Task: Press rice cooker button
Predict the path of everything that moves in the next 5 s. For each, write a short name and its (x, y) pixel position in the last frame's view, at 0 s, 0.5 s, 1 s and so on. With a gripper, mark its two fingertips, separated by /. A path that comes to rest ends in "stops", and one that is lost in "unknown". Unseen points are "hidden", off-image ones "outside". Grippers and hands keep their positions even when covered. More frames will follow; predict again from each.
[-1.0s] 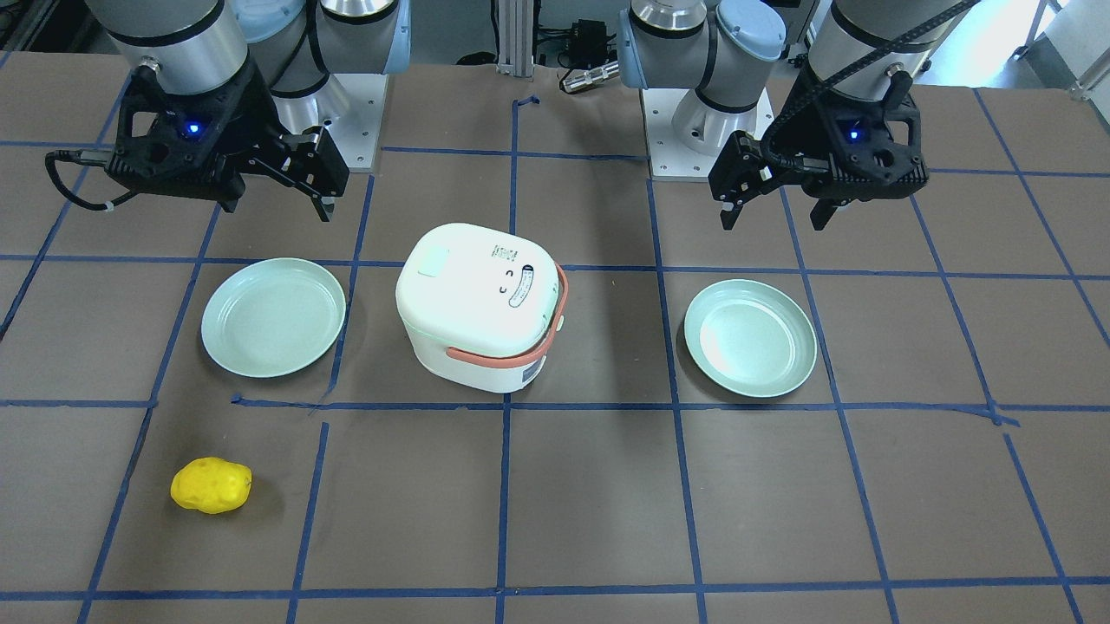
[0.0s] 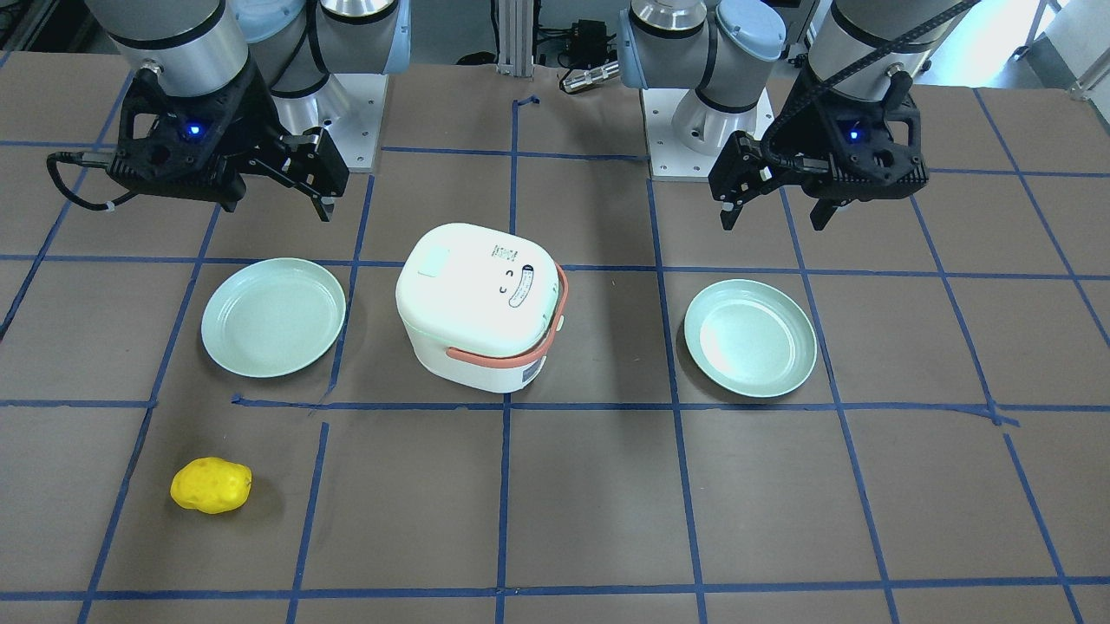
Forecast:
left gripper: (328, 220)/(323, 218) (332, 222)/(327, 220) (350, 226)/(344, 225) (369, 231)/(362, 230) (388, 237)/(381, 235) (411, 247)/(404, 245) (433, 257)/(426, 256) stops

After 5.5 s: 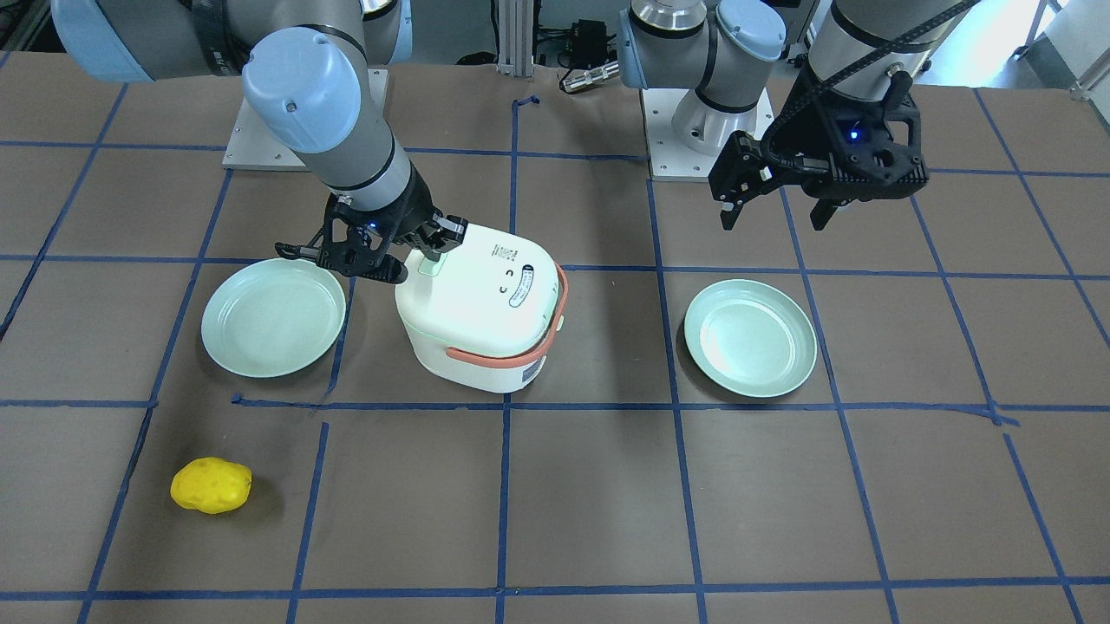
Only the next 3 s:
white rice cooker lid: (479, 284) (493, 267) (508, 255) (522, 255) (537, 255) stops
left gripper: (437, 260)/(430, 258) (407, 247)/(400, 246) (373, 240)/(366, 238) (331, 243)/(325, 241) (289, 246)/(284, 244) stops

